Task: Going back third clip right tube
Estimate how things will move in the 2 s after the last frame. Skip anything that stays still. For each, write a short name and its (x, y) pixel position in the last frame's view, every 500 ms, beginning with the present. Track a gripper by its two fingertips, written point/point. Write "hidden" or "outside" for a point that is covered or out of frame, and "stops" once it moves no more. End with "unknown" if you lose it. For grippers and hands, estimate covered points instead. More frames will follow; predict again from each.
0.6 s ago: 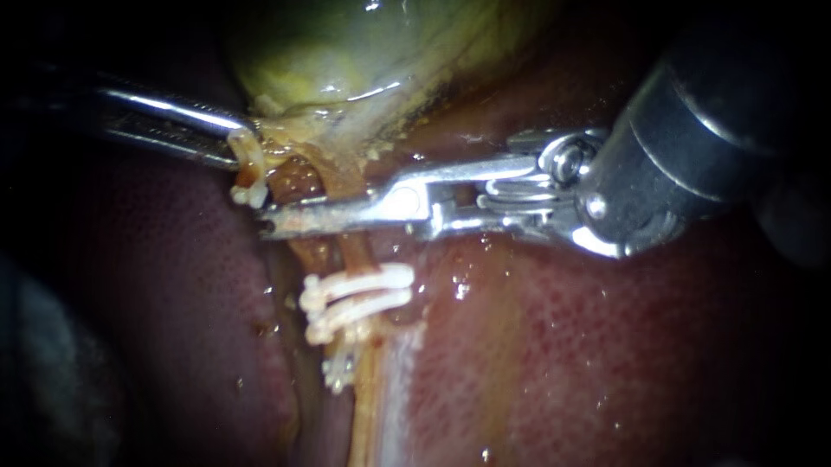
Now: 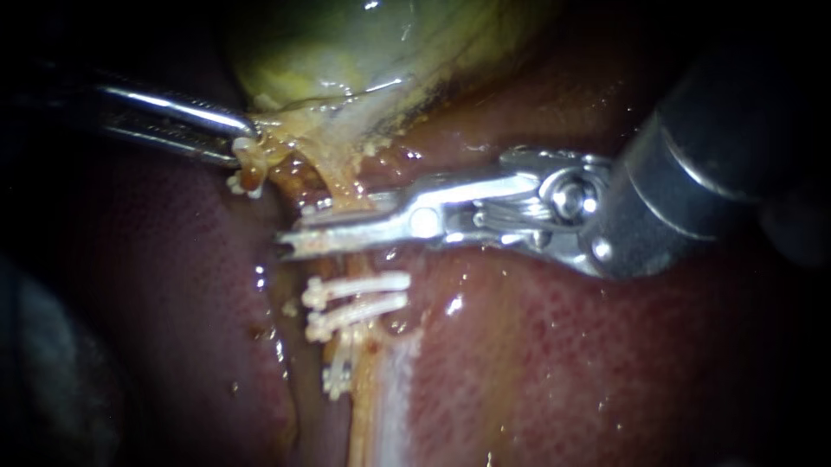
white surgical clip: (331, 237) (332, 232) (345, 239) (360, 248) (375, 258)
green gallbladder with tubes: (377, 62) (374, 62) (379, 70) (386, 79) (392, 88)
white surgical clip: (356, 285) (346, 295) (354, 304) (367, 313) (379, 322)
white surgical clip: (356, 314) (349, 322) (357, 329) (367, 337) (378, 345)
left gripper: (260, 132)/(245, 165) (256, 132)/(242, 165) (273, 139)/(259, 171) (295, 148)/(282, 180) (317, 157)/(304, 188)
right gripper: (280, 236)/(279, 253) (377, 205)/(372, 273) (430, 205)/(426, 289) (473, 213)/(471, 303) (515, 222)/(515, 317)

